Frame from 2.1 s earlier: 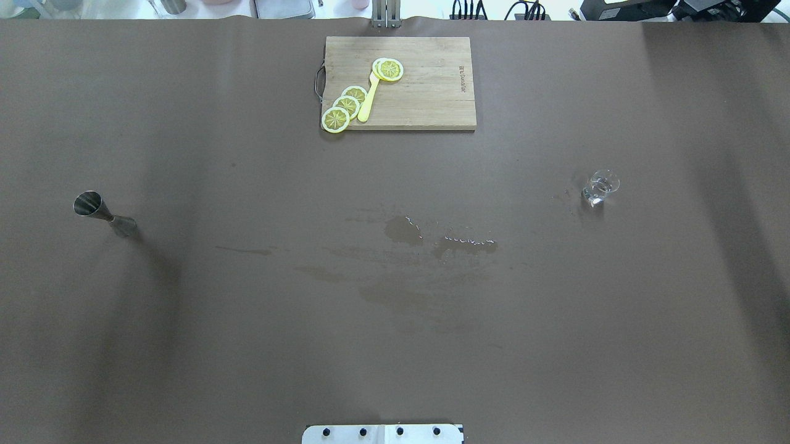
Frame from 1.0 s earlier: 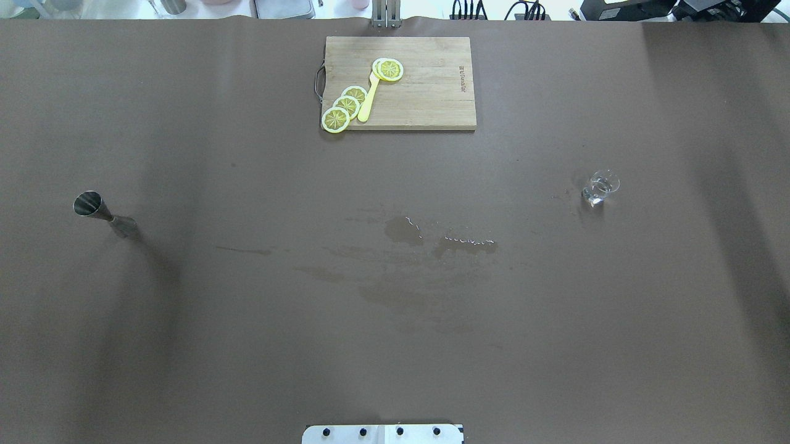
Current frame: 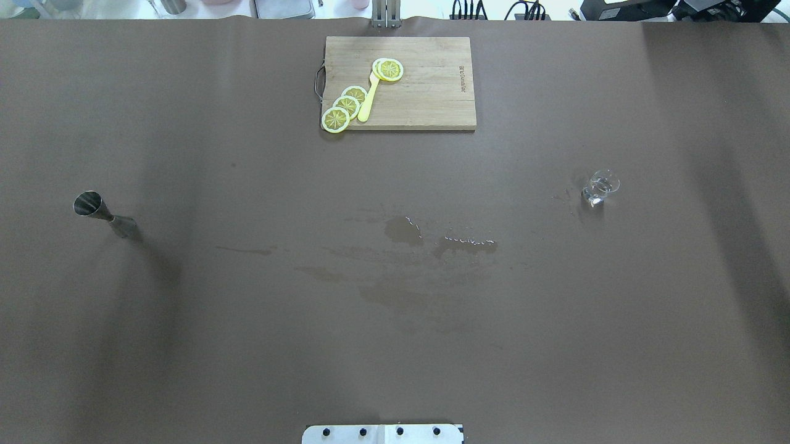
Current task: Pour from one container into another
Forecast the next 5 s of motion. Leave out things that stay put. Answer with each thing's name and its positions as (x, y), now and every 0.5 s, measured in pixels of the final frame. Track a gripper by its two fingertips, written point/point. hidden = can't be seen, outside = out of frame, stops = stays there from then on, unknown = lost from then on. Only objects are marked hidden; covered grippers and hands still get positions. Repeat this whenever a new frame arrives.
robot's right gripper: outside outside outside outside outside outside outside outside (765, 146)/outside (738, 178)/(760, 148) (729, 195)/(739, 155)

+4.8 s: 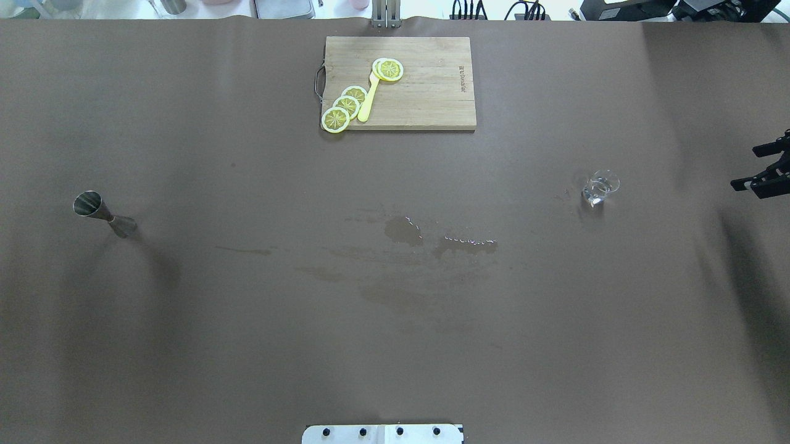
robot's left gripper: outside outside outside outside outside/(5, 216) outside/(13, 229) outside/(39, 249) (4, 266)/(60, 275) (2, 275)/(59, 287) (7, 277)/(65, 290) (29, 279)/(85, 291)
robot's right gripper: (732, 191)/(746, 155) (716, 197)/(720, 156) (684, 191)/(686, 153) (662, 203)/(661, 164) (650, 202)/(645, 162) (635, 184)/(631, 143) (627, 193)/(621, 153) (620, 203)/(612, 164) (613, 205)/(604, 165) (607, 214)/(597, 176) (602, 214)/(593, 181)

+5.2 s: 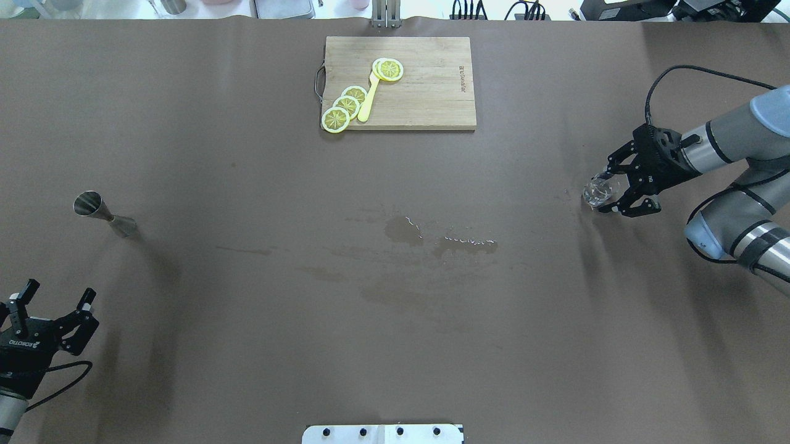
steel jigger: (104, 213) (104, 213) (104, 213) (104, 213) (104, 213) (106, 213) (126, 208) (167, 196) (228, 190) (288, 184) (335, 177)
small clear glass cup: (600, 190) (600, 187) (604, 176) (614, 140) (619, 115) (612, 111) (603, 104) (595, 102) (589, 103) (582, 103) (563, 110)
robot's left gripper: (38, 279)/(92, 288) (56, 264)/(106, 264) (85, 237)/(134, 232) (86, 222)/(132, 215) (87, 216)/(122, 210) (93, 213)/(117, 209) (120, 206)/(131, 204) (175, 191)/(186, 189) (244, 190)/(256, 190) (293, 185)/(305, 186) (331, 178)/(343, 181)
robot's right gripper: (600, 213)/(592, 183) (595, 204)/(590, 183) (602, 180)/(599, 158) (607, 148)/(605, 125) (612, 132)/(610, 108) (605, 130)/(604, 106) (596, 123)/(596, 100) (586, 121)/(587, 97) (577, 126)/(579, 100) (580, 130)/(580, 102) (558, 137)/(556, 108)

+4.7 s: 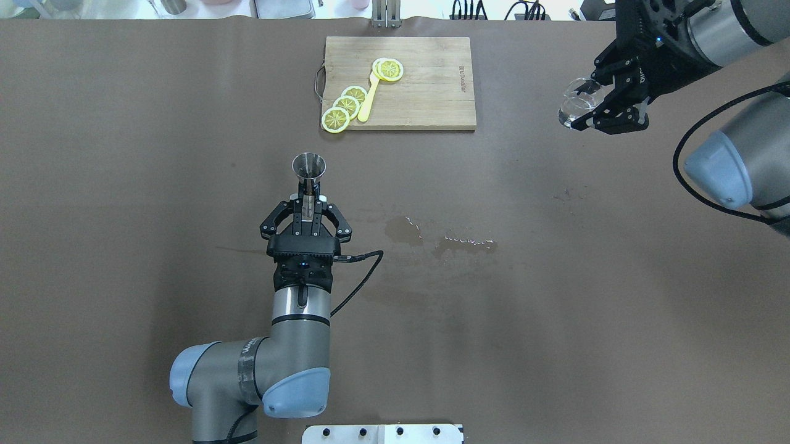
steel jigger: (310, 181) (349, 175) (384, 167) (389, 143) (395, 134) (408, 134) (411, 136) (409, 135) (406, 134) (402, 134) (398, 135)
small clear glass cup: (580, 104) (553, 113) (511, 117) (492, 123) (486, 121) (476, 114) (465, 102) (456, 98) (452, 103) (444, 105) hidden
robot's left gripper: (306, 182)/(318, 183) (342, 176)/(354, 179) (374, 169)/(386, 173) (382, 146)/(393, 150) (395, 135)/(406, 139) (402, 136)/(413, 140) (405, 138)/(416, 143) (403, 136)/(414, 141) (400, 136)/(411, 141) (398, 135)/(409, 140) (394, 137)/(405, 142)
robot's right gripper: (575, 129)/(575, 100) (549, 141)/(546, 112) (509, 144)/(505, 114) (488, 153)/(483, 123) (476, 146)/(473, 116) (473, 146)/(471, 117) (470, 133)/(469, 104) (456, 127)/(457, 100) (458, 133)/(457, 105) (450, 130)/(448, 103) (452, 118)/(447, 91)

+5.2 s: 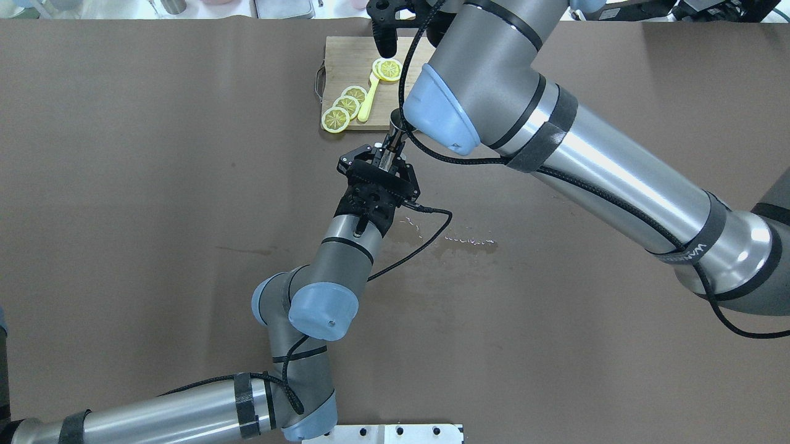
steel jigger: (396, 136) (391, 137) (387, 134) (386, 132) (385, 129) (384, 127) (384, 127) (384, 125) (386, 114) (372, 102) (347, 89)
small clear glass cup: hidden hidden hidden hidden hidden hidden hidden hidden hidden (494, 86) (532, 101)
robot's left gripper: (392, 138)/(402, 143) (390, 136)/(401, 142) (390, 133)/(400, 138) (389, 131)/(400, 137) (390, 127)/(400, 132) (388, 123)/(399, 129) (388, 122)/(398, 128) (387, 121)/(397, 127) (383, 116)/(394, 121) (364, 102)/(375, 108) (335, 79)/(346, 86)
robot's right gripper: (455, 113)/(449, 87) (440, 109)/(435, 85) (431, 115)/(425, 90) (435, 116)/(428, 92) (432, 126)/(425, 102) (437, 126)/(428, 102) (430, 121)/(422, 97) (422, 114)/(414, 90) (450, 101)/(441, 76) (503, 113)/(493, 86) (544, 136)/(534, 108)

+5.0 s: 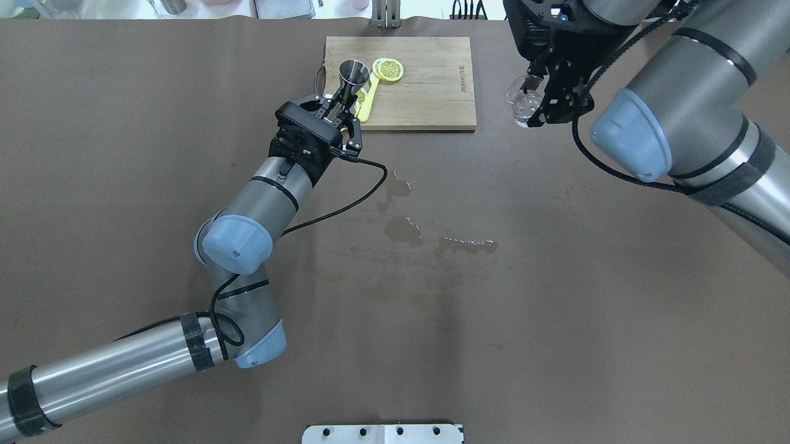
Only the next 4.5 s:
steel jigger: (351, 90) (302, 80) (254, 74) (183, 92) (119, 111) (84, 132) (78, 167) (79, 181) (81, 196) (83, 210)
small clear glass cup: (527, 100) (597, 116) (634, 122) (631, 125) (626, 132) (631, 144) (631, 147) (627, 149) (624, 152) (621, 154)
robot's left gripper: (337, 81)/(347, 87) (300, 73)/(310, 80) (255, 73)/(264, 80) (180, 97)/(189, 104) (111, 111)/(121, 114) (92, 134)/(102, 136) (81, 168)/(92, 169) (81, 187)/(91, 186) (87, 196)/(99, 195) (75, 200)/(110, 198)
robot's right gripper: (541, 134)/(531, 106) (593, 150)/(584, 123) (632, 145)/(624, 120) (627, 142)/(619, 120) (618, 151)/(610, 131) (624, 159)/(617, 140) (627, 163)/(619, 144) (624, 167)/(616, 147) (621, 170)/(613, 150) (626, 175)/(612, 140)

